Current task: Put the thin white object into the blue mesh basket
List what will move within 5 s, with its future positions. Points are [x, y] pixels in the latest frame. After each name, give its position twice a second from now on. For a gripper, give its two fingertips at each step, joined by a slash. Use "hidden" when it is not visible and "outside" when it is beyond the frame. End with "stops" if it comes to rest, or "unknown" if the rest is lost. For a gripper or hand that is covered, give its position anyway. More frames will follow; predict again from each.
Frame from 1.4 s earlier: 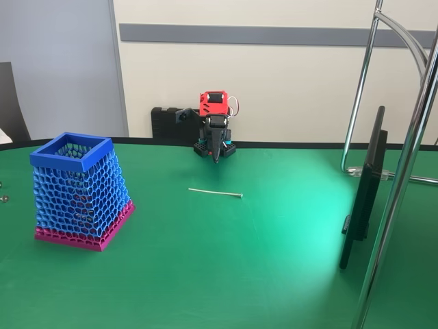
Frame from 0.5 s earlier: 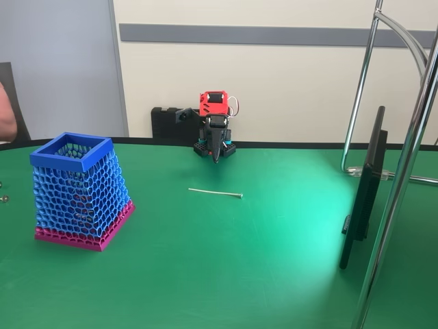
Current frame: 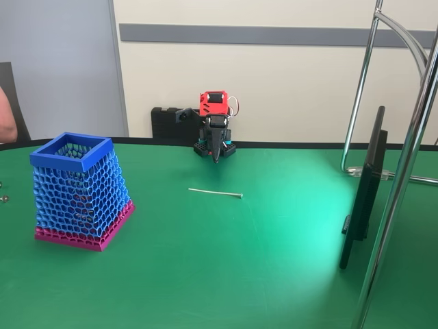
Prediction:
gripper: [216, 164]/[216, 164] [216, 164]/[216, 164] [216, 169]/[216, 169] [217, 169]/[217, 169] [224, 173]/[224, 173] [233, 183]/[232, 184] [233, 191]/[231, 192] [235, 194]/[233, 197] [240, 195]/[238, 197] stops

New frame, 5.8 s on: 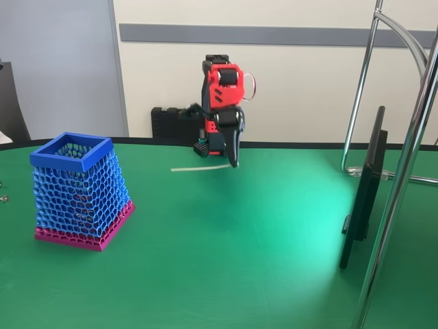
thin white stick with round head: [205, 168] [138, 116] [95, 127] [74, 139] [73, 142] hidden hidden hidden hidden hidden hidden
gripper: [234, 170]/[234, 169] [159, 114]/[159, 113] [96, 118]/[95, 117] [77, 128]/[76, 127] [63, 125]/[60, 122] [66, 110]/[58, 100] [132, 111]/[121, 97] [192, 130]/[188, 118] [209, 145]/[209, 137] [212, 157]/[212, 154] [212, 161]/[212, 161]

